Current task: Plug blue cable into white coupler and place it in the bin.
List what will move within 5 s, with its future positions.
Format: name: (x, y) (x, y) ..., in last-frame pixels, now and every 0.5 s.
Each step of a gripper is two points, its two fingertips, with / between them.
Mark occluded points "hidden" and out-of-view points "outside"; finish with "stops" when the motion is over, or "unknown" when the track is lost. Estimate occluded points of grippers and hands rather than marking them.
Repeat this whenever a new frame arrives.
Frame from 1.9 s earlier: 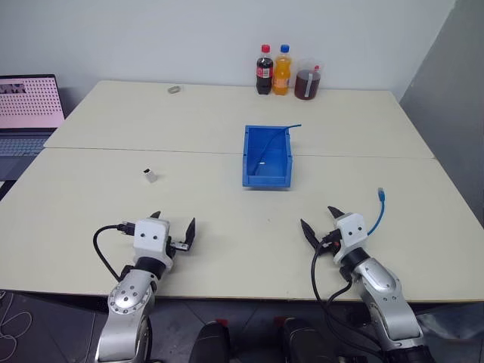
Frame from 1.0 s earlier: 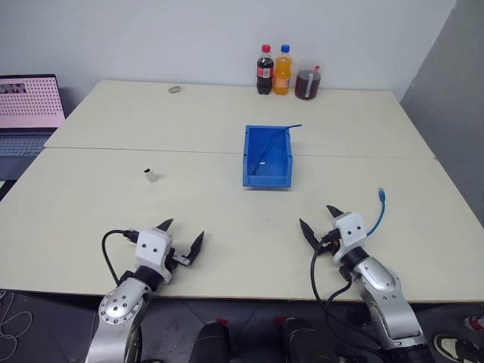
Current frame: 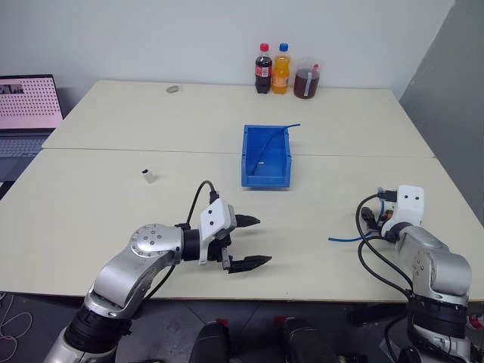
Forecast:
blue ethernet cable: (369, 228) (377, 228) (339, 231) (299, 228) (295, 227) (297, 227) (298, 226) (312, 209) (327, 192) stops
left gripper: (261, 221)/(272, 257) (260, 221)/(272, 257) (214, 230)/(225, 259) (202, 226)/(213, 252) (224, 214)/(234, 241) (241, 211)/(249, 233) (249, 217)/(252, 229) (262, 204)/(263, 210) (271, 193)/(272, 199) stops
right gripper: (364, 209)/(393, 203) (378, 206)/(388, 203) (316, 216)/(317, 213) (271, 227)/(271, 216) (272, 248)/(275, 227) (277, 251)/(284, 226) (275, 244)/(285, 220) (268, 235)/(281, 214) (267, 208)/(282, 196) (267, 200)/(276, 190) (269, 198)/(272, 193)

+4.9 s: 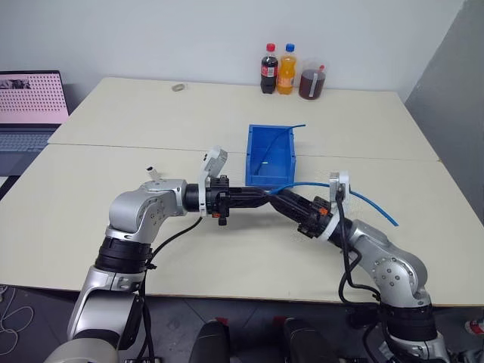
blue ethernet cable: (327, 191) (327, 189) (329, 187) (331, 184) (330, 182) (330, 180) (330, 180) (332, 180) (339, 190) (336, 194) (324, 198)
white coupler: (153, 173) (151, 174) (149, 175) (150, 174) (153, 173) hidden hidden hidden (240, 210) (248, 225) (254, 235)
left gripper: (268, 193)/(270, 199) (262, 196)/(265, 206) (246, 194)/(254, 208) (179, 185)/(207, 192) (129, 188)/(167, 179) (131, 181)/(168, 171) (143, 177)/(163, 170) (155, 175)/(164, 173) (209, 195)/(214, 200) (248, 221)/(252, 234) (252, 230)/(257, 245)
right gripper: (269, 197)/(273, 193) (267, 198)/(270, 194) (266, 197)/(269, 193) (271, 192)/(275, 188) (272, 191)/(275, 187) (273, 190)/(276, 186) (273, 190)/(276, 186) (274, 191)/(277, 186) (278, 203)/(281, 198) (271, 209)/(274, 204) (263, 216)/(265, 211)

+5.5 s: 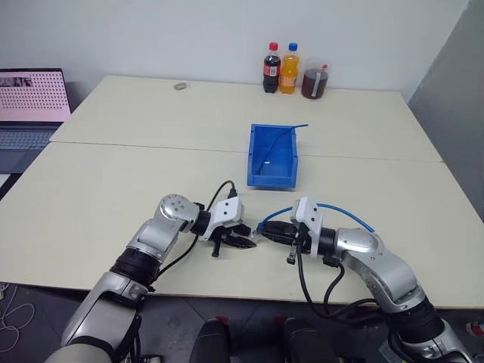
blue ethernet cable: (313, 210) (312, 211) (311, 211) (311, 211) (313, 211) (315, 211) (307, 212) (304, 212) (304, 210) (303, 209) (311, 206)
left gripper: (252, 231)/(257, 246) (252, 231)/(257, 246) (251, 232)/(257, 246) (251, 232)/(256, 247) (251, 233)/(256, 247) (250, 233)/(256, 247) (250, 233)/(255, 247) (249, 234)/(255, 247) (249, 235)/(255, 248) (251, 233)/(254, 249) (244, 227)/(247, 254)

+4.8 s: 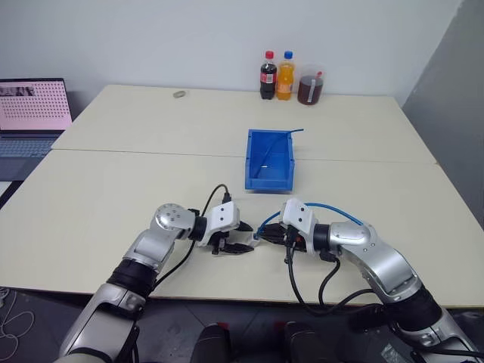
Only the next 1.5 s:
blue ethernet cable: (306, 210) (320, 154) (302, 143) (287, 170)
white coupler: (253, 240) (265, 183) (273, 149) (271, 150)
left gripper: (253, 230)/(254, 249) (229, 194)/(240, 221) (214, 173)/(230, 200) (190, 177)/(209, 202)
right gripper: (256, 234)/(259, 228) (270, 175)/(273, 169) (293, 154)/(302, 142) (322, 194)/(335, 170)

